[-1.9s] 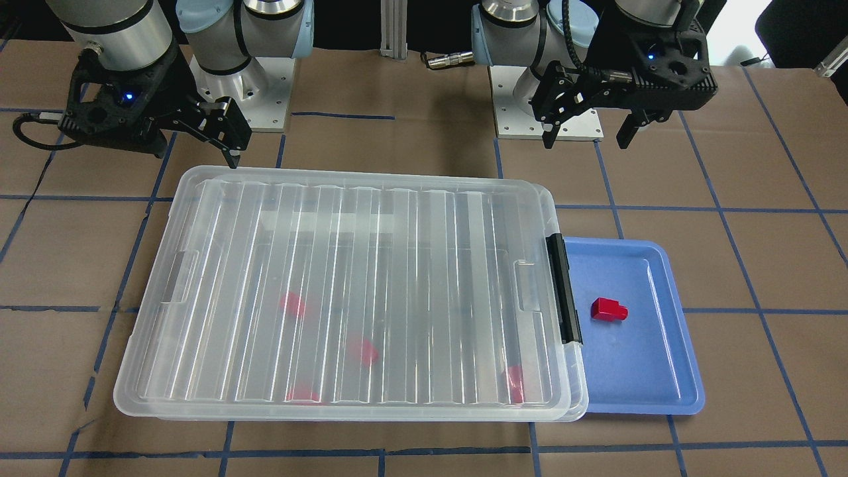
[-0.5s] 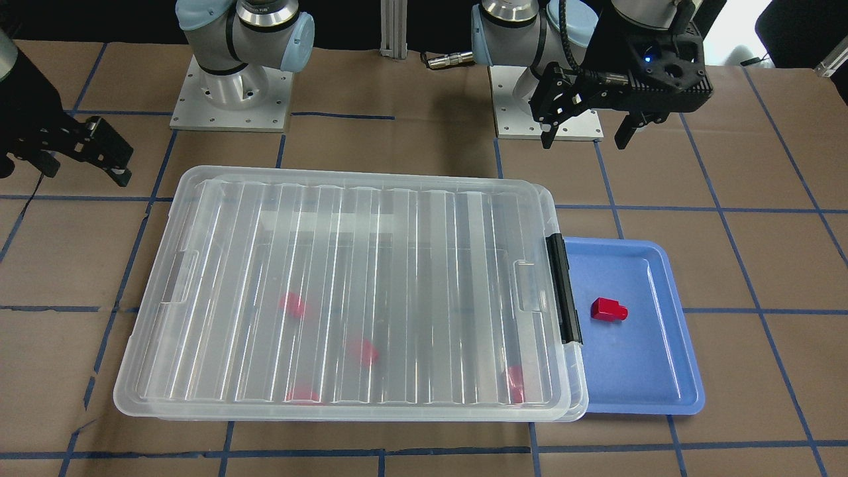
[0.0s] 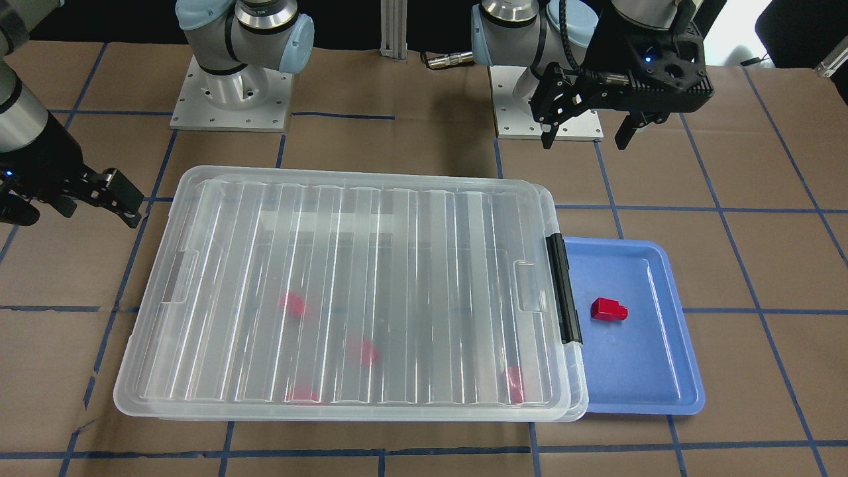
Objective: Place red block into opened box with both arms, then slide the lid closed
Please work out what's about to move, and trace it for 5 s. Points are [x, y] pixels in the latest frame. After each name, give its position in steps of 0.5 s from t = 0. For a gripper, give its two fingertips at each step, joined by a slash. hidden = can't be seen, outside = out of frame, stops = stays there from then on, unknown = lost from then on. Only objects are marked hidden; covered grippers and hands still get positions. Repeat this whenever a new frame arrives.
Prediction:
clear plastic lid: [352, 289] [352, 289] [345, 288] [323, 287] [300, 285] [269, 284] [233, 282] [210, 280] [200, 280] stops
robot's left gripper: [616, 145]/[548, 144] [617, 144]/[549, 143] [621, 152]/[552, 142] [622, 171]/[562, 138] [613, 187]/[577, 140] [622, 213]/[606, 162] [628, 246]/[618, 199] [616, 281]/[609, 238] [608, 316]/[602, 273] [605, 323]/[599, 286] [605, 317]/[602, 301]
robot's right gripper: [135, 220]/[75, 210] [168, 244]/[111, 234] [177, 261]/[120, 255] [166, 263]/[107, 259] [130, 261]/[68, 260] [91, 256]/[27, 258] [51, 252]/outside [18, 246]/outside [8, 233]/outside [46, 196]/outside [160, 155]/[89, 144]

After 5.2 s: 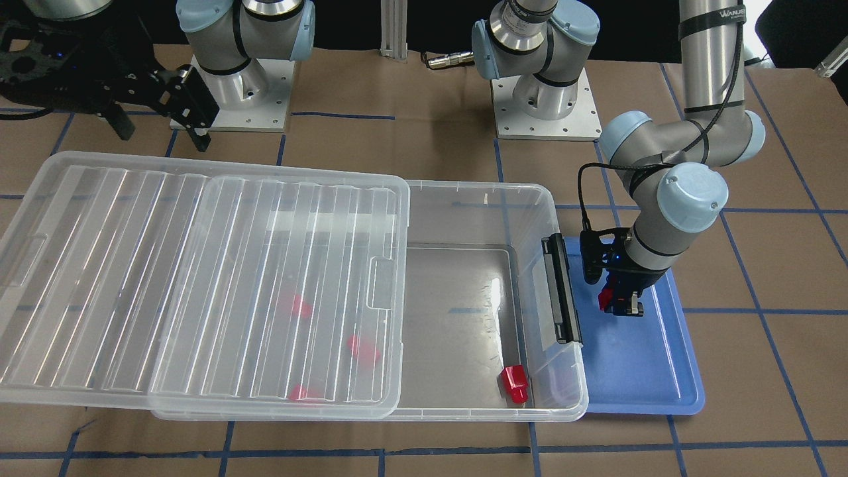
red block: [615, 299] [574, 282] [534, 264] [496, 267] [474, 303] [474, 307] stops
robot's left gripper: [609, 309]/[607, 293] [605, 268]/[600, 251] [536, 247]/[531, 231] [491, 281]/[487, 264] [467, 316]/[464, 300] [467, 319]/[463, 296] [488, 287]/[476, 240] [525, 233]/[488, 187] [587, 186]/[522, 163] [612, 145]/[544, 144] [606, 136]/[540, 135]
robot's right gripper: [200, 147]/[130, 137] [226, 141]/[158, 131] [231, 152]/[162, 143] [230, 161]/[162, 151] [229, 162]/[161, 152] [230, 161]/[162, 151] [231, 161]/[163, 151] [223, 163]/[155, 153] [127, 174]/[57, 165] outside outside

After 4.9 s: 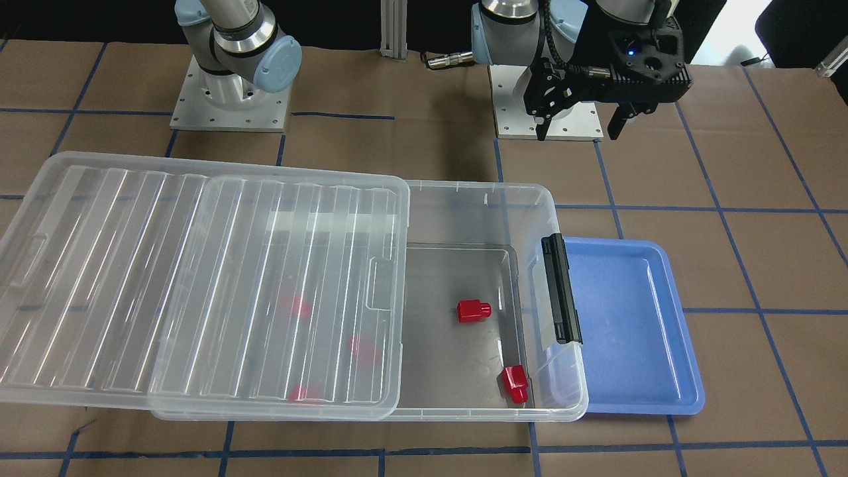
clear plastic lid: [200, 280] [200, 280] [204, 280] [209, 281] [219, 282] [243, 284] [267, 287] [290, 288] [310, 288] [330, 288] [341, 288]
robot's right gripper: outside outside outside [9, 235]/outside [32, 234]/outside [51, 239]/outside [77, 243]/[20, 238] [98, 247]/[42, 241] [117, 250]/[62, 243] [138, 246]/[85, 238] [158, 245]/[106, 238]

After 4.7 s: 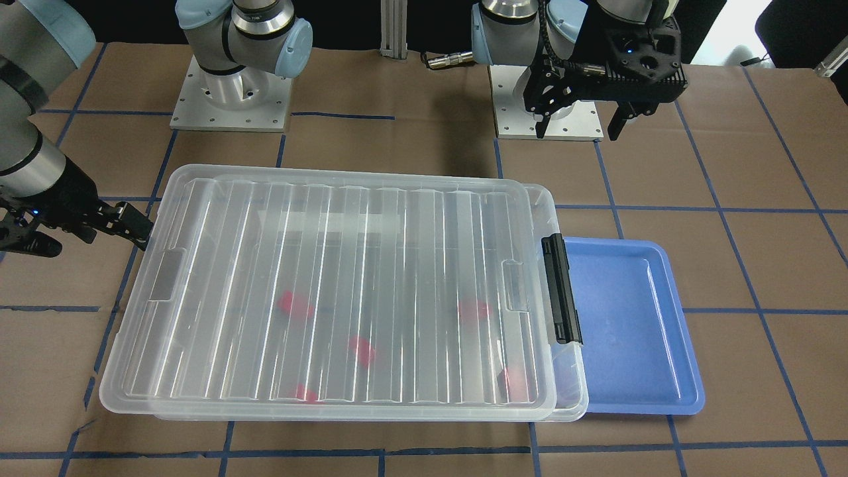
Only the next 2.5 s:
robot's right gripper: [147, 245]/[95, 238] [156, 245]/[103, 238] [131, 225]/[70, 216] [152, 174]/[83, 164] [220, 138]/[149, 127] [242, 149]/[173, 139]

